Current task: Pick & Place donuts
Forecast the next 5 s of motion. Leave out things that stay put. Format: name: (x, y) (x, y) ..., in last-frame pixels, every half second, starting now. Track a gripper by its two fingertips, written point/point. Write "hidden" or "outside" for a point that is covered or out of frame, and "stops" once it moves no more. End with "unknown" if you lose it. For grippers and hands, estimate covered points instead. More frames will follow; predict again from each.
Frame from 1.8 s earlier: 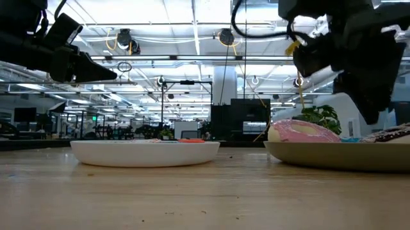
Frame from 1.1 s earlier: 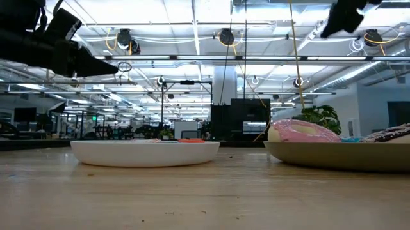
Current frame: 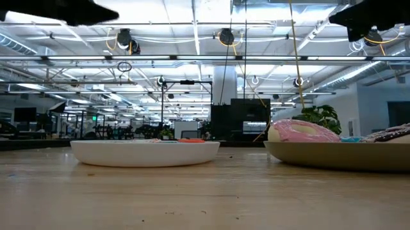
robot's left gripper: (123, 17)/(123, 17) (93, 15)/(93, 15) (101, 43)/(101, 43) (103, 62)/(103, 62) (102, 63)/(102, 63) (104, 73)/(104, 73) (106, 69)/(105, 68) stops
robot's right gripper: (336, 23)/(336, 23) (346, 29)/(346, 29) (340, 47)/(340, 47) (333, 65)/(333, 65) (331, 71)/(331, 71) (331, 78)/(331, 78) (328, 68)/(328, 68) (332, 61)/(332, 61) (330, 54)/(330, 54) stops

